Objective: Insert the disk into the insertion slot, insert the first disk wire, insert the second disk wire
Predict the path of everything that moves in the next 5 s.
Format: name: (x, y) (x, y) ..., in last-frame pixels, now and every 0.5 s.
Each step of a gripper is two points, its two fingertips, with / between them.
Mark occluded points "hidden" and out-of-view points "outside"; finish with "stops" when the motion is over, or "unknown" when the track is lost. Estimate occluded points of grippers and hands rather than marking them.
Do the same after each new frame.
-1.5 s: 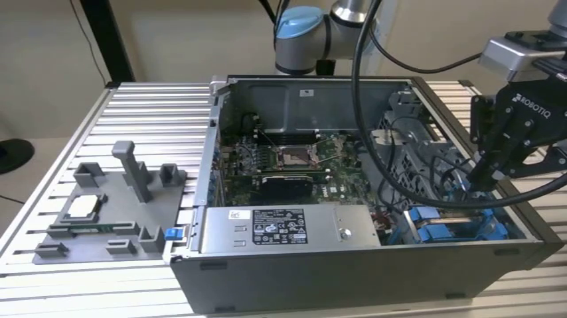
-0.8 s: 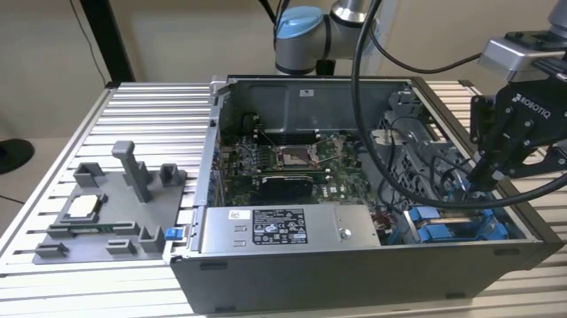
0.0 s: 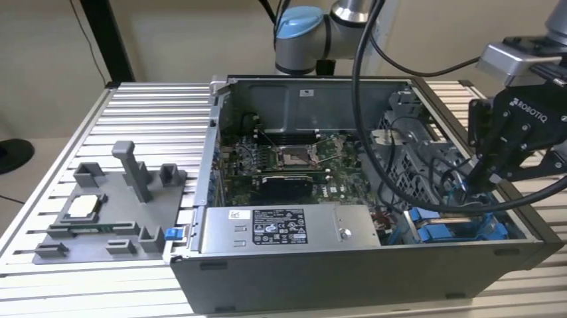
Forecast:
gripper: (477, 185)/(477, 185) (475, 188)/(475, 188) (473, 191)/(473, 191) (472, 193)/(472, 193) (470, 195)/(470, 195) stops

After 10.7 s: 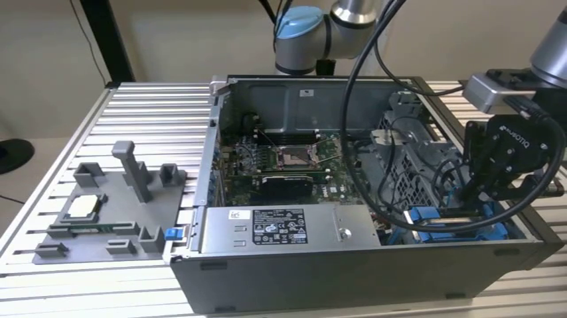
gripper: (469, 202)/(469, 202) (469, 202)/(469, 202) (468, 202)/(468, 202) (469, 202)/(469, 202) (468, 201)/(468, 201) (468, 202)/(468, 202) (468, 202)/(468, 202) (468, 202)/(468, 202) (466, 204)/(466, 204) (464, 207)/(464, 207) (459, 196)/(473, 215)

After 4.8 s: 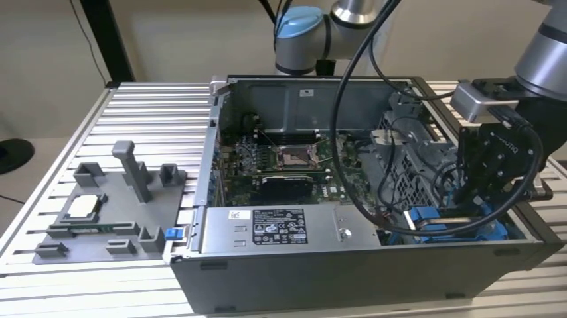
gripper: (464, 207)/(464, 207) (452, 179)/(488, 226) (455, 173)/(492, 221) (458, 167)/(497, 215) (461, 162)/(501, 210) (474, 190)/(474, 190) (461, 161)/(502, 209) (461, 161)/(502, 209) (463, 161)/(504, 209) (466, 161)/(508, 209) (469, 159)/(511, 207)

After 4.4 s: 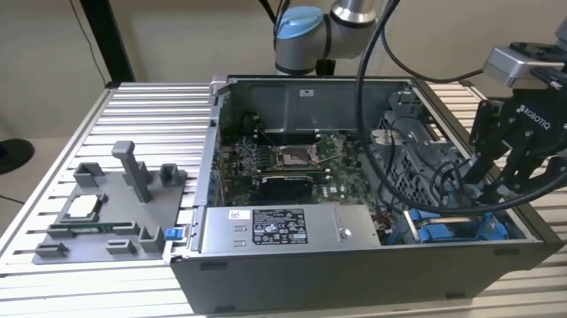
gripper: (465, 161)/(507, 209) (469, 160)/(511, 208) (468, 154)/(507, 202) (466, 145)/(500, 196) (468, 143)/(501, 194) (475, 139)/(510, 192) (479, 140)/(515, 195) (483, 141)/(517, 198) (483, 144)/(517, 201) (483, 147)/(518, 204) (486, 149)/(520, 206)

